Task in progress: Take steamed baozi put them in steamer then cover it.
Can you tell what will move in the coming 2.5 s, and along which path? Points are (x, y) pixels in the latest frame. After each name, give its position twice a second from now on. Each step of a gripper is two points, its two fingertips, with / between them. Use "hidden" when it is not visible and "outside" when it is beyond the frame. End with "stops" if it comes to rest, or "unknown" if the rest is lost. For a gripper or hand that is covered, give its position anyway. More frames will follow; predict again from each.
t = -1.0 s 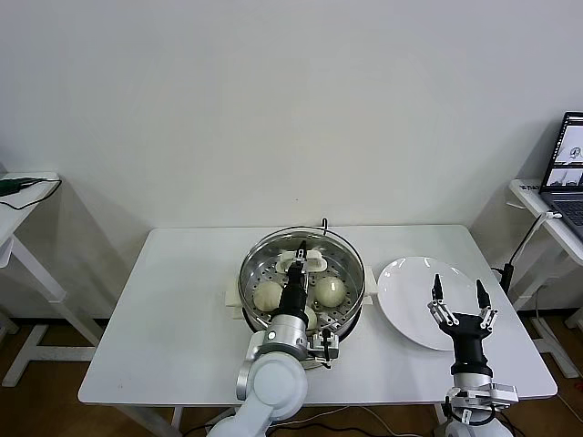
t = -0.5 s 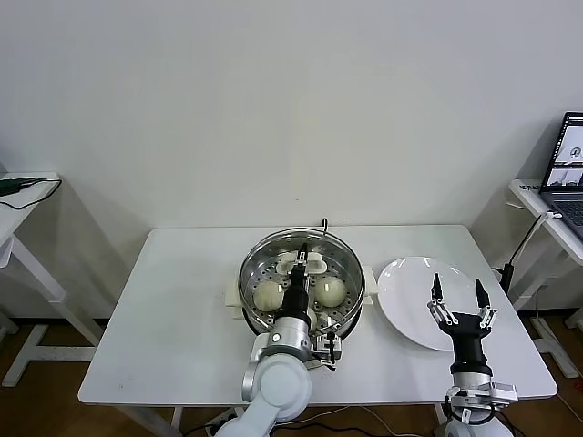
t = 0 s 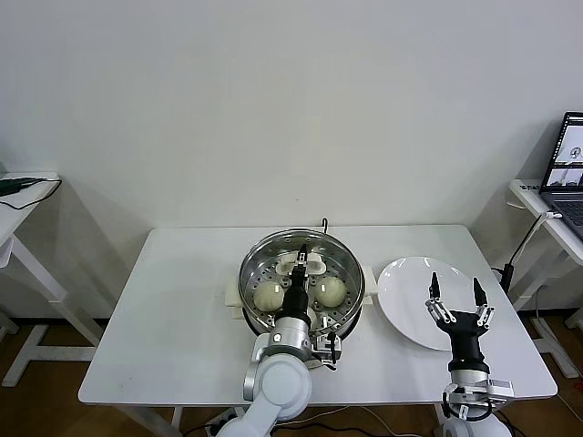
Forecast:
robot's left gripper: (305, 246)/(305, 249) (307, 247)/(307, 251) (307, 250)/(307, 254) (303, 249)/(303, 262) (272, 248)/(278, 274) (205, 250)/(238, 274)

